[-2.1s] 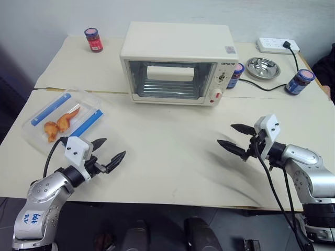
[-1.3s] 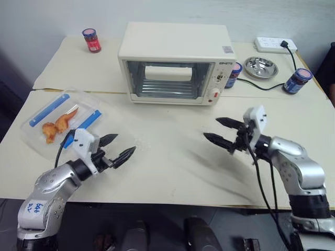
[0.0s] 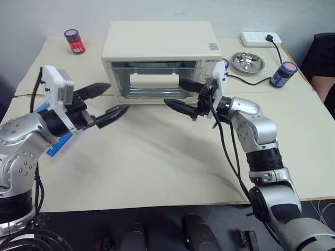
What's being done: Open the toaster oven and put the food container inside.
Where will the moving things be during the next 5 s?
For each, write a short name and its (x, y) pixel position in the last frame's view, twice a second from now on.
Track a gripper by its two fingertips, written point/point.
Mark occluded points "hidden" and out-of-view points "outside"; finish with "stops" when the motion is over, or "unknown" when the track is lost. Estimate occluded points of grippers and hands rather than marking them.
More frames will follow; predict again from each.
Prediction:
glass toaster oven door with white handle: (154, 83) (154, 92) (155, 99) (160, 112) (164, 121) (164, 120) stops
clear plastic food container with blue clips: (48, 129) (47, 129) (48, 128) (55, 125) (60, 123) (61, 122) (63, 121) (63, 119) (64, 118) (61, 114) (76, 113)
left gripper: (111, 85)/(130, 106) (102, 63)/(107, 67) (119, 82)/(120, 85) (132, 107)/(133, 110) (131, 112)/(134, 114) (86, 99)/(96, 104) (32, 125)/(36, 130) (39, 127)/(43, 132) (46, 130)/(49, 133) (42, 130)/(44, 133) (52, 126)/(55, 129)
right gripper: (177, 83)/(164, 101) (176, 97)/(162, 115) (184, 102)/(170, 119) (222, 109)/(207, 125) (219, 101)/(205, 118) (205, 97)/(195, 119) (190, 101)/(183, 122) (192, 102)/(184, 123) (194, 103)/(185, 124) (196, 104)/(187, 125) (199, 107)/(190, 129)

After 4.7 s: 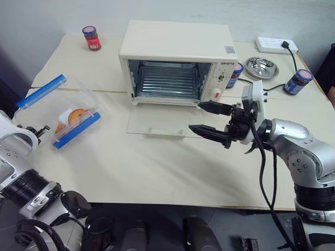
glass toaster oven door with white handle: (166, 119) (166, 119) (167, 120) (167, 120) (166, 120) (167, 120) (167, 120) (167, 120) (167, 120) (162, 120) (157, 120)
clear plastic food container with blue clips: (59, 112) (87, 113) (132, 104) (169, 95) (166, 101) (162, 110) (162, 110) (162, 110) (162, 107) (159, 90) (155, 78)
left gripper: (35, 129)/(37, 132) (64, 123)/(66, 126) (108, 107)/(110, 110) (144, 92)/(146, 97) (144, 94)/(145, 97) (138, 87)/(139, 91) (133, 102)/(134, 105) (129, 116)/(130, 119) (128, 124)/(130, 127) (138, 106)/(139, 108) (135, 90)/(137, 92)
right gripper: (198, 105)/(188, 126) (200, 108)/(192, 130) (211, 109)/(200, 130) (223, 111)/(208, 131) (225, 109)/(209, 128) (219, 107)/(204, 125) (203, 118)/(193, 131) (186, 129)/(182, 137) (174, 133)/(173, 136) (174, 107)/(174, 109) (173, 87)/(173, 89)

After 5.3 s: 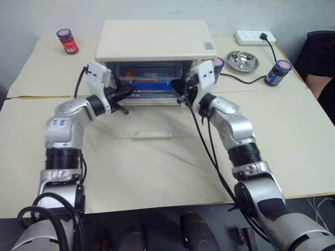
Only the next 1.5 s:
glass toaster oven door with white handle: (152, 121) (156, 115) (161, 107) (165, 91)
clear plastic food container with blue clips: (150, 74) (155, 74) (161, 75) (165, 75)
left gripper: (133, 87)/(135, 89) (119, 96)/(123, 107) (106, 102)/(112, 124) (96, 103)/(105, 130)
right gripper: (171, 81)/(171, 84) (183, 95)/(182, 98) (193, 104)/(192, 107) (205, 93)/(204, 96)

